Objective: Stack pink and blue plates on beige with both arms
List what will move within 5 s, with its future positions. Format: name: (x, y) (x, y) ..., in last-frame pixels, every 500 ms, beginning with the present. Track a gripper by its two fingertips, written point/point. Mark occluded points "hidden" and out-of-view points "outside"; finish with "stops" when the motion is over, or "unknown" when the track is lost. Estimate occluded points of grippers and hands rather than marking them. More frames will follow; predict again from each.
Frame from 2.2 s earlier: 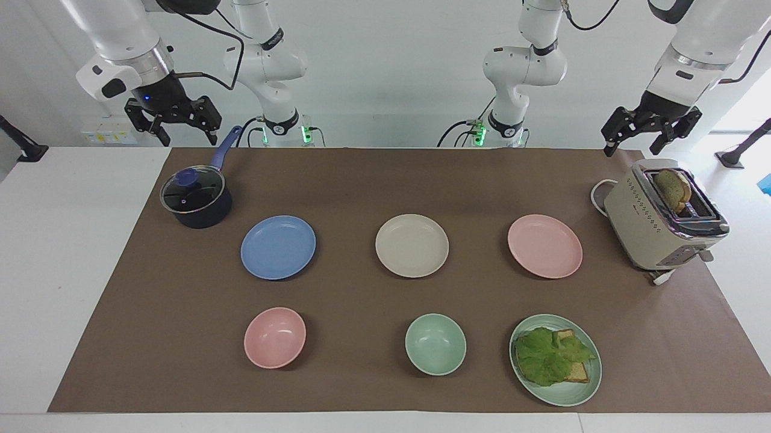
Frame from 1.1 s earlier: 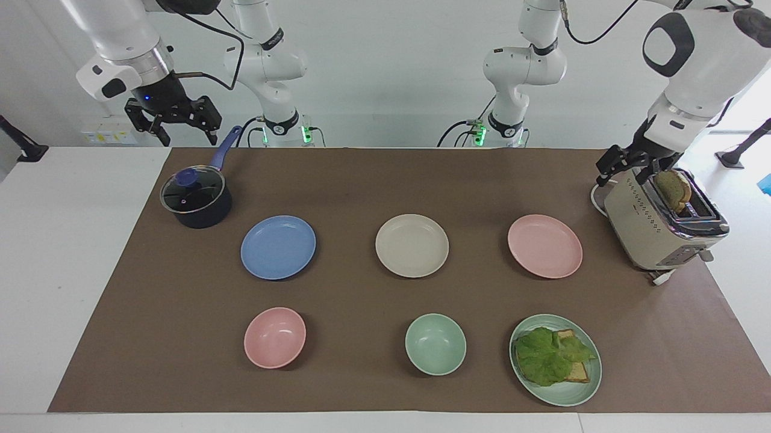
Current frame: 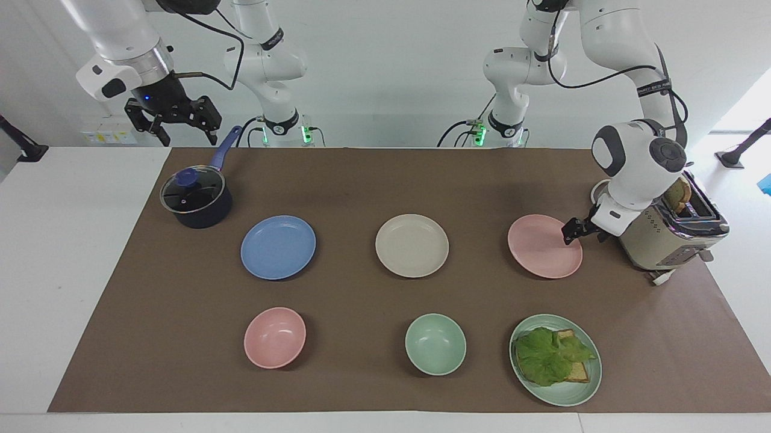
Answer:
pink plate: (545, 245) (545, 245) (545, 245) (541, 240) (532, 228) (488, 227) (438, 227) (417, 234) (412, 239) stops
robot's left gripper: (569, 242)/(600, 239) (564, 239)/(594, 236) (565, 238)/(583, 236) (572, 234)/(574, 234) (567, 221)/(568, 221) (526, 218)/(527, 218) (473, 218)/(474, 218) (446, 224)/(448, 224) (444, 229)/(445, 229) (441, 230)/(446, 229) (434, 231)/(460, 227)
robot's right gripper: (169, 142)/(212, 141) (169, 142)/(212, 141) (169, 142)/(212, 141) (169, 142)/(212, 141) (169, 142)/(212, 141) (168, 142)/(211, 141) (168, 145)/(212, 143) (166, 150)/(211, 148) (167, 150)/(211, 148) (172, 171)/(215, 170) (175, 176)/(217, 174)

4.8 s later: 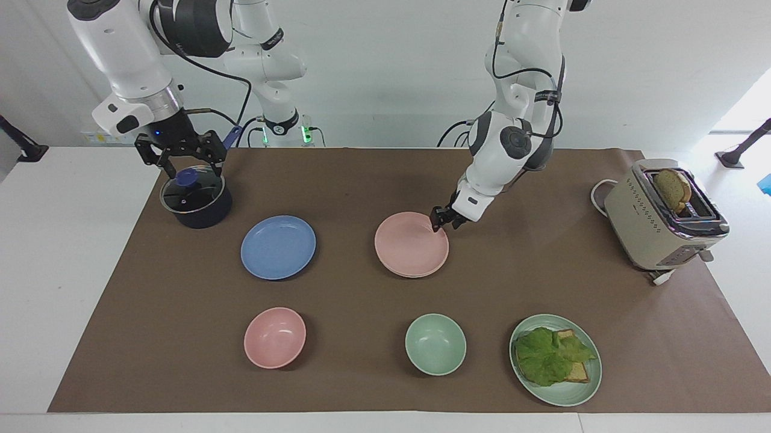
blue plate: (278, 247) (278, 247) (278, 247) (278, 247) (278, 247) (278, 246) (281, 246) (279, 240) (272, 214) (288, 196) (332, 201)
robot's left gripper: (436, 231)/(453, 228) (445, 236)/(473, 232) (523, 224)/(556, 221) (579, 212)/(615, 210) (603, 175)/(642, 173) (598, 165)/(636, 163) stops
robot's right gripper: (175, 175)/(217, 173) (175, 177)/(217, 175) (194, 217)/(232, 215) (215, 237)/(249, 236) (230, 243)/(261, 241) (237, 245)/(259, 243) (248, 246)/(252, 245) (242, 239)/(244, 239) (232, 209)/(234, 209) (239, 190)/(241, 189) (285, 192)/(287, 191)

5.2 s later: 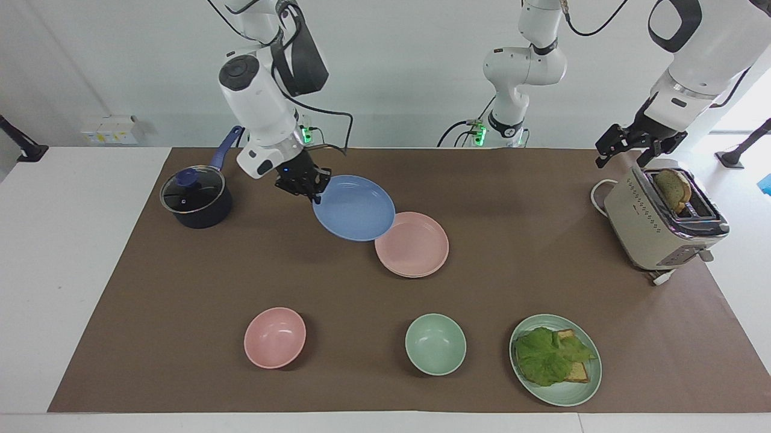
blue plate: (354, 207) (392, 225) (408, 236) (413, 242) stops
robot's right gripper: (315, 201)/(317, 201) (355, 220)/(357, 220) (372, 231)/(374, 231) (378, 238)/(380, 237) (378, 239)/(380, 238) (377, 240)/(381, 240) (363, 241)/(393, 238) (313, 236)/(348, 234) (254, 207)/(290, 209) (206, 173)/(244, 175) (182, 145)/(223, 149)

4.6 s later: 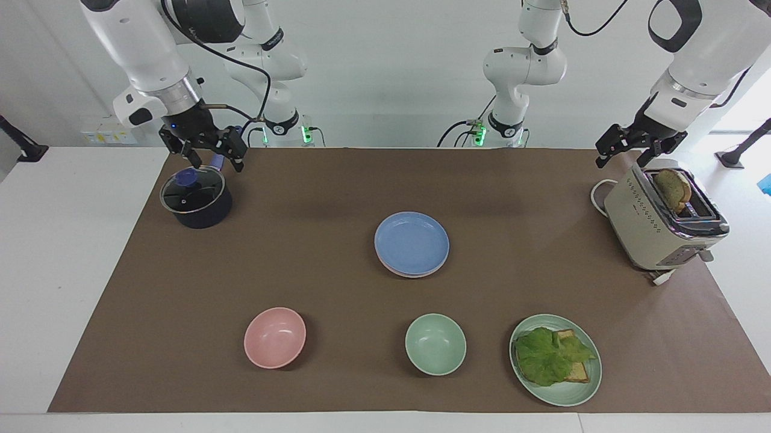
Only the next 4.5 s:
robot's right gripper: (200, 166)/(239, 169) (182, 143)/(223, 148) (174, 137)/(217, 140) stops

